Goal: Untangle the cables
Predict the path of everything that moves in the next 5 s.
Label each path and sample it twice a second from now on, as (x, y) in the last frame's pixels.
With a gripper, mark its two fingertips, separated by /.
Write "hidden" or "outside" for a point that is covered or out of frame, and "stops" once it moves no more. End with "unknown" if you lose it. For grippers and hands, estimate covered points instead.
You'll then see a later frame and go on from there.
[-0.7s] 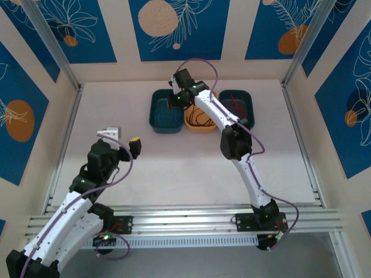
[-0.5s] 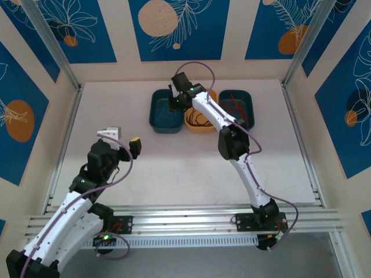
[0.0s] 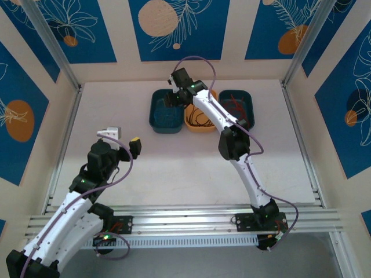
robot's left gripper: (114, 137)/(136, 138) (108, 138)/(131, 138) (104, 145)/(126, 144) (101, 142)/(123, 141) (108, 135)/(129, 136) (112, 136)/(131, 138) (112, 130)/(131, 132) stops
robot's right gripper: (168, 103)/(178, 101) (188, 95)/(203, 93) (228, 127)/(249, 130) (242, 132)/(262, 137) (244, 133)/(264, 136) (244, 136)/(264, 138) (239, 135)/(259, 137) (240, 130)/(259, 131) (235, 128)/(253, 127) (232, 129)/(249, 127) (232, 129)/(249, 127)

